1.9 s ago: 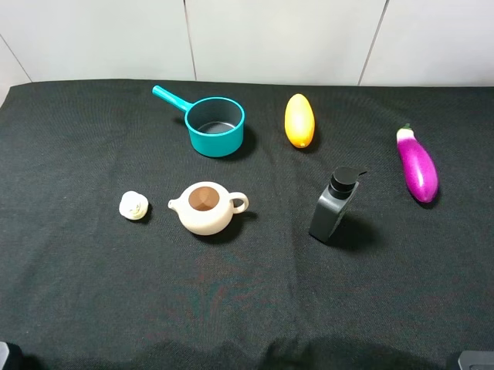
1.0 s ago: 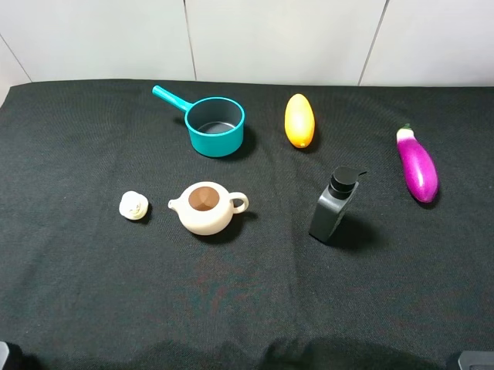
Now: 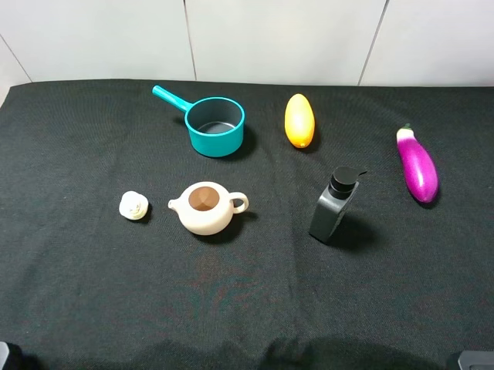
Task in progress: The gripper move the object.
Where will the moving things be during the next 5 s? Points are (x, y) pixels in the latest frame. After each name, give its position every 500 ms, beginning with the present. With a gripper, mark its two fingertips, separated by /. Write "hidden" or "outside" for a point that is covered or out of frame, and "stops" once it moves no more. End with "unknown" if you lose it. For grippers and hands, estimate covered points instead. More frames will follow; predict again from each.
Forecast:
black robot gripper: outside outside outside (27, 167)/(30, 170) (57, 175)/(61, 178) (99, 194)/(103, 196) (125, 208)/(129, 211) (131, 208)/(142, 217) (130, 207)/(146, 221) stops

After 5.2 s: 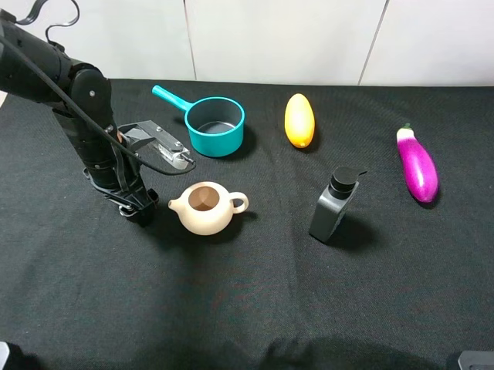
small white duck figurine: (134, 206) (134, 206) (133, 206) (132, 208) (131, 210) (129, 203) (127, 186) (122, 162) (113, 129) (109, 111) (136, 98)
black robot gripper: (128, 207)/(148, 224) (129, 206)/(149, 221) (130, 207)/(146, 218) (130, 208)/(143, 217) (128, 209)/(142, 218) (125, 202)/(140, 211) (120, 183)/(139, 192) (113, 158)/(135, 167) (103, 125)/(126, 133) (96, 106)/(122, 114) (125, 94)/(149, 102)

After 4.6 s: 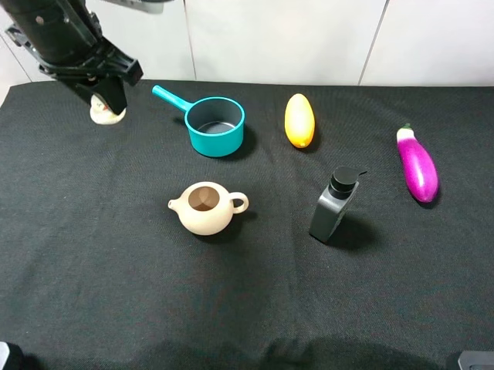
small white duck figurine: (108, 109) (140, 97) (171, 87) (198, 81) (225, 76) (243, 82) (249, 93) (253, 99) (257, 102) (258, 100) (258, 105)
black robot gripper: (95, 104)/(121, 113) (129, 93)/(152, 100) (161, 84)/(182, 90) (188, 79)/(208, 85) (216, 75)/(234, 80) (234, 81)/(252, 85) (241, 91)/(257, 96) (245, 98)/(261, 102) (249, 101)/(264, 106) (250, 99)/(266, 104) (250, 103)/(265, 108)

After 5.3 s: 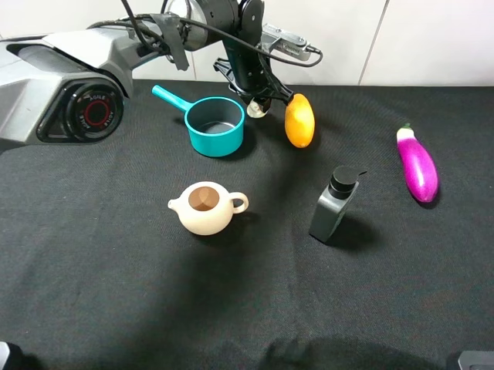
small white duck figurine: (258, 108) (258, 109) (257, 116) stops
black robot gripper: (249, 106)/(265, 111) (249, 105)/(265, 111) (246, 104)/(269, 112) (242, 101)/(274, 114) (242, 99)/(275, 113) (242, 93)/(275, 107) (238, 80)/(274, 96) (234, 59)/(272, 74) (225, 33)/(268, 51) (185, 37)/(231, 58) (79, 124)/(121, 150)

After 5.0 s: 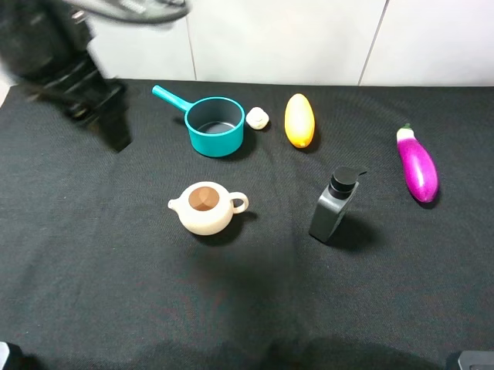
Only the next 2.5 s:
black robot gripper: (79, 124)/(121, 150) (2, 185)/(35, 210) outside outside outside outside

